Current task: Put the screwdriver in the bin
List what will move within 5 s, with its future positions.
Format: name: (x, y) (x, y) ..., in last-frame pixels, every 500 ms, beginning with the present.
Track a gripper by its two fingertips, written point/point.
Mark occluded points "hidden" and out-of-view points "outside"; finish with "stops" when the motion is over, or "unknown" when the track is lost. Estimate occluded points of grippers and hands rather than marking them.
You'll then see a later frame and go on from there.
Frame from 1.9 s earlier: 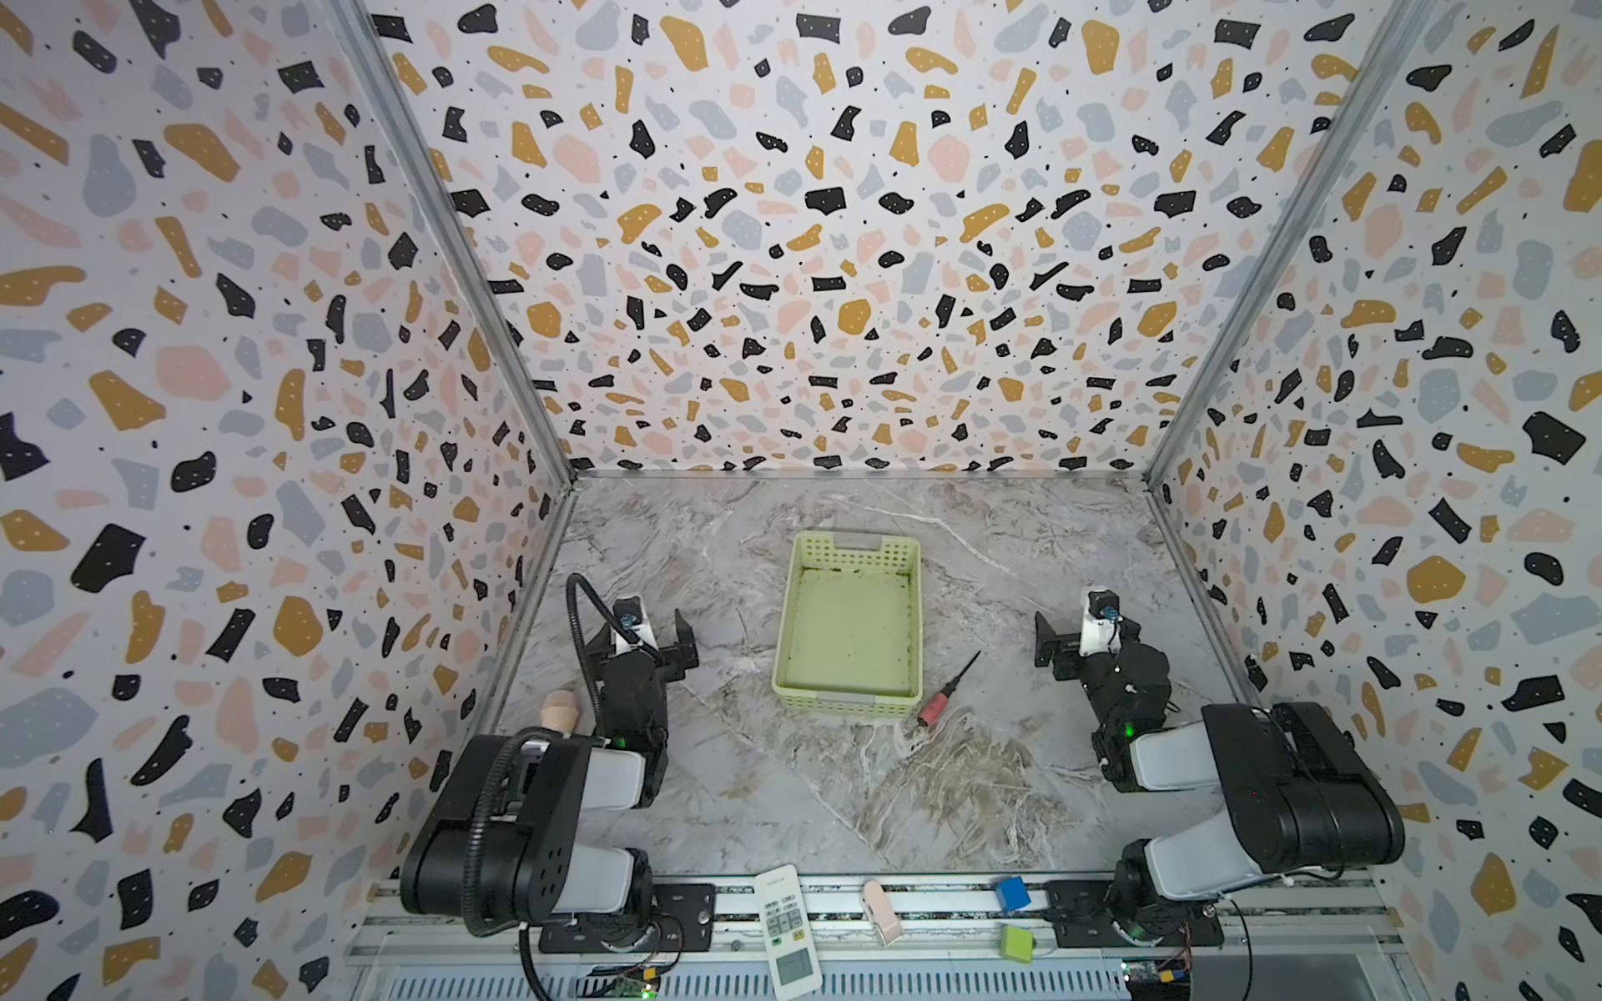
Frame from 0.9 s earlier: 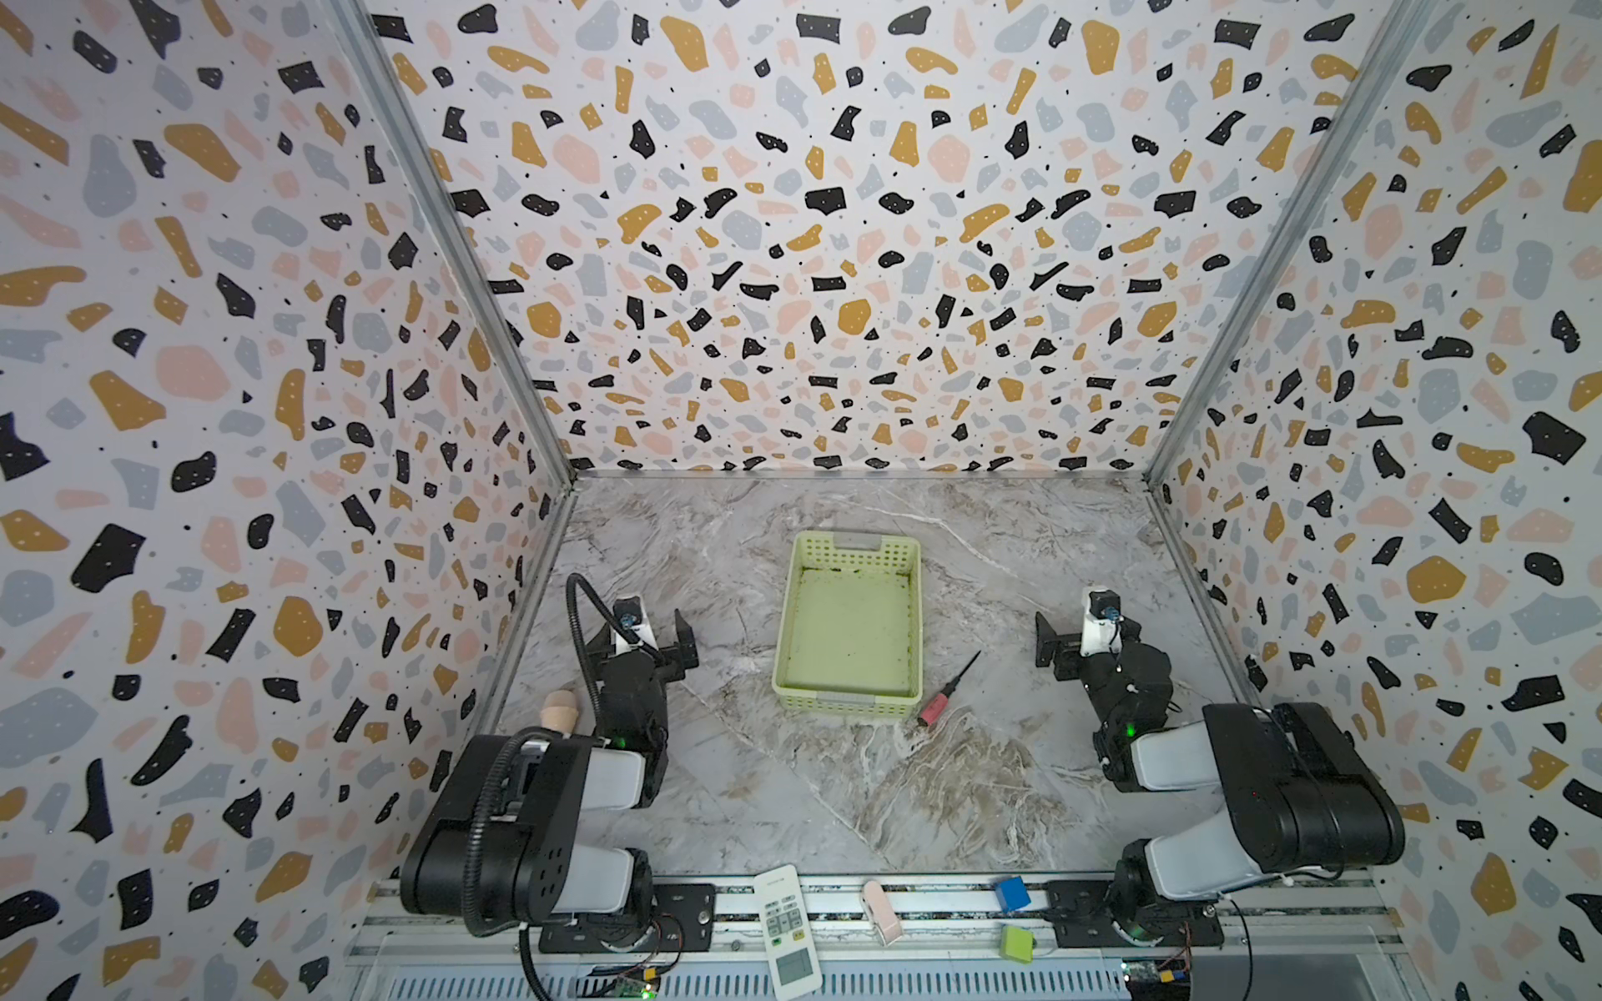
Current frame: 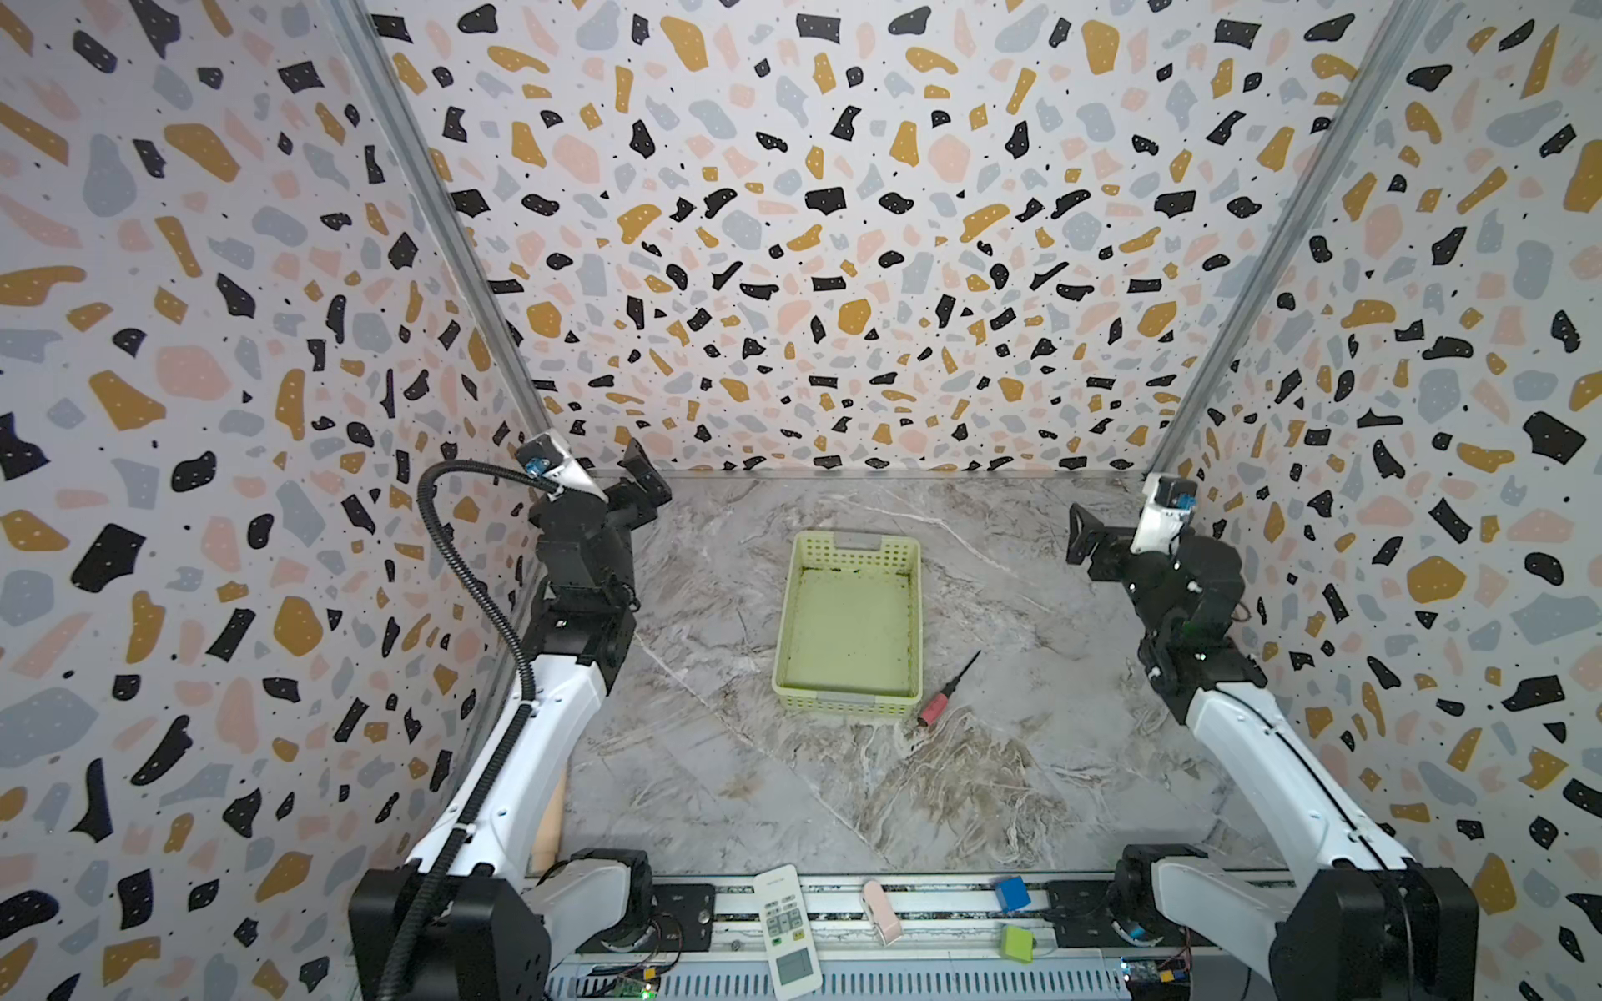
left gripper: (566, 443)/(636, 440) (606, 465)/(670, 460) stops
right gripper: (1074, 503)/(1139, 506) (1033, 522)/(1083, 527) (985, 594)/(1026, 606) (949, 651)/(989, 676) (934, 680)/(977, 708) (926, 688)/(969, 716) (926, 693)/(964, 718) (933, 698)/(958, 715) (936, 701)/(954, 713) (941, 694)/(959, 707) (952, 677)/(972, 689)

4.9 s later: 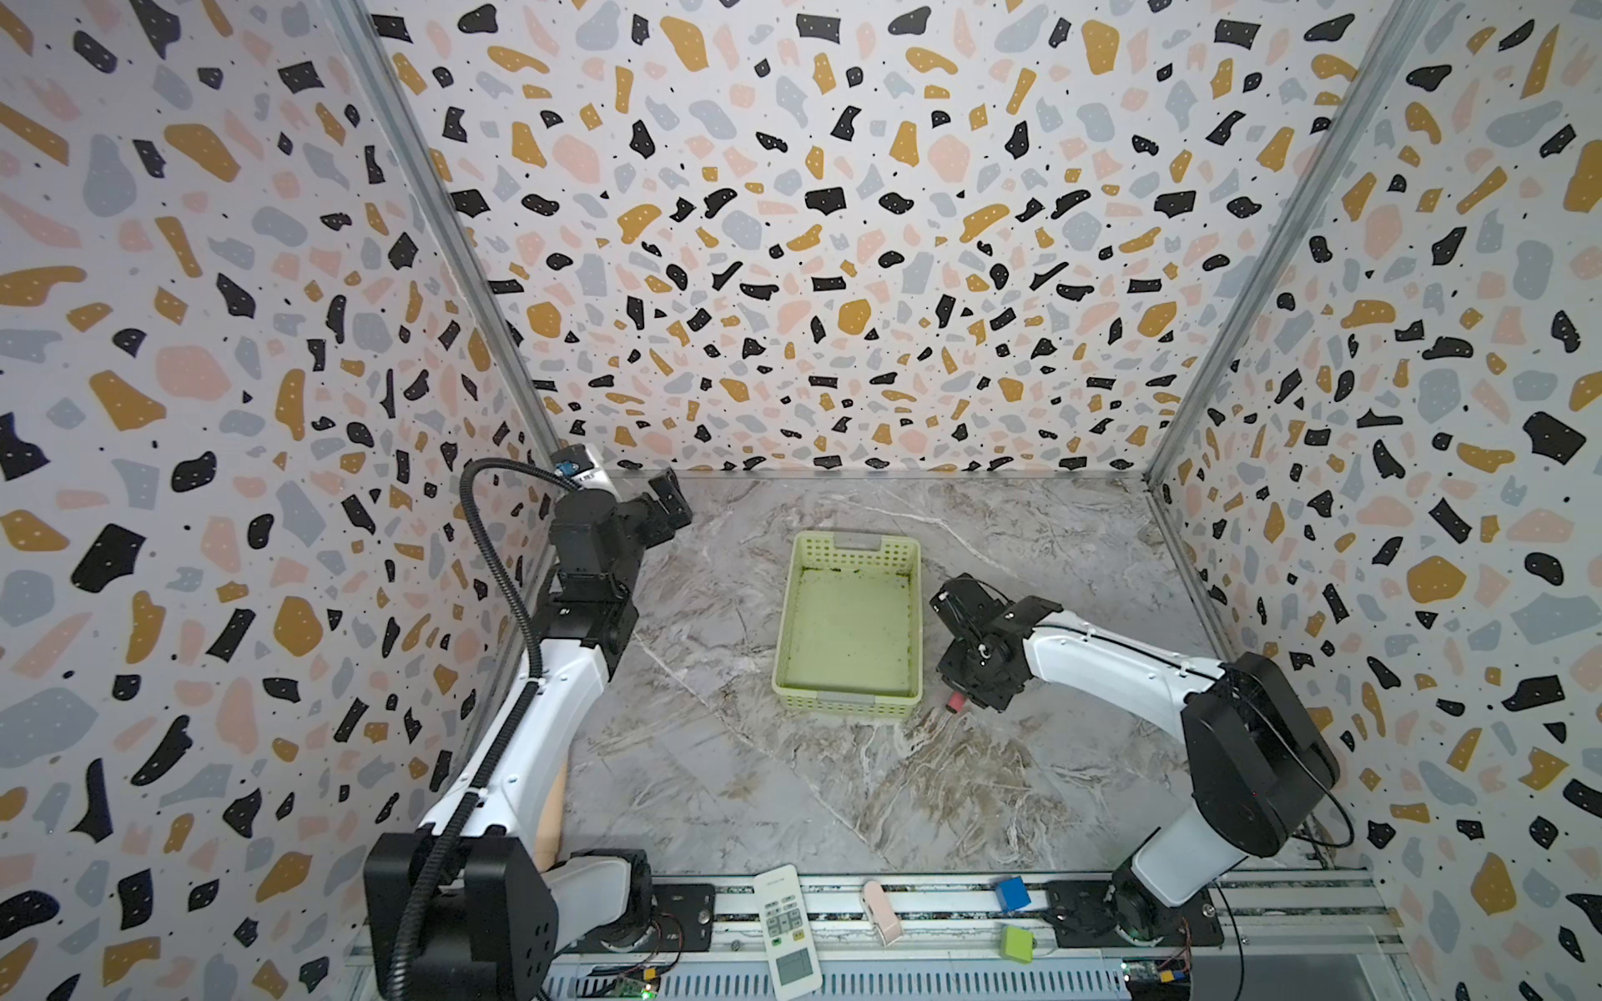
red-handled screwdriver: (966, 678) (961, 649) (933, 630) (882, 623) (859, 631) stops
left gripper: (611, 470)/(671, 465) (611, 473)/(671, 469) (610, 474)/(670, 470) (607, 475)/(667, 470) (603, 478)/(663, 473) (600, 478)/(660, 475) (597, 478)/(657, 475) (595, 482)/(655, 477) (608, 494)/(669, 491) (642, 519)/(705, 514) (647, 548)/(713, 545)
right gripper: (951, 681)/(971, 693) (946, 652)/(966, 663) (919, 635)/(939, 643) (869, 634)/(890, 638) (847, 643)/(869, 645) (847, 650)/(873, 653) (843, 639)/(880, 642) (870, 592)/(907, 600) (1006, 558)/(1040, 562) (1053, 570)/(1097, 573) (1048, 568)/(1104, 573)

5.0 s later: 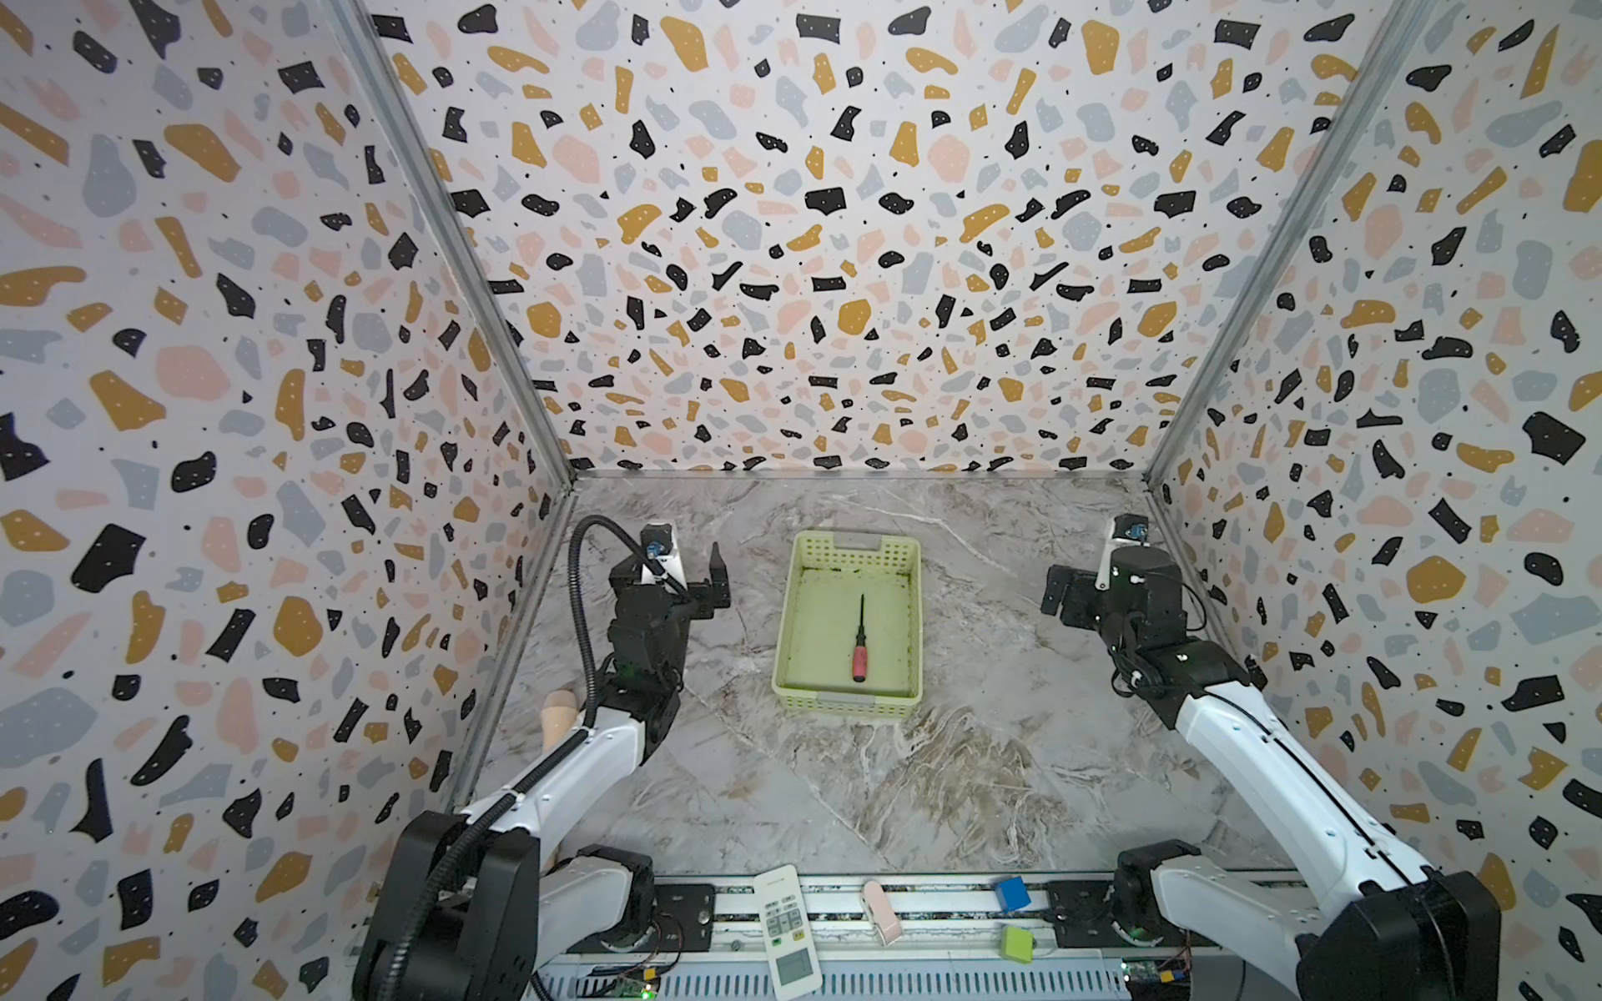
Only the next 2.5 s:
left gripper: (651, 543)/(716, 541) (604, 608)/(674, 600) (597, 636)/(668, 628) (604, 633)/(676, 625) (608, 619)/(678, 612) (608, 618)/(678, 611)
right gripper: (1049, 568)/(1104, 573) (1041, 579)/(1101, 581) (1029, 611)/(1092, 611) stops

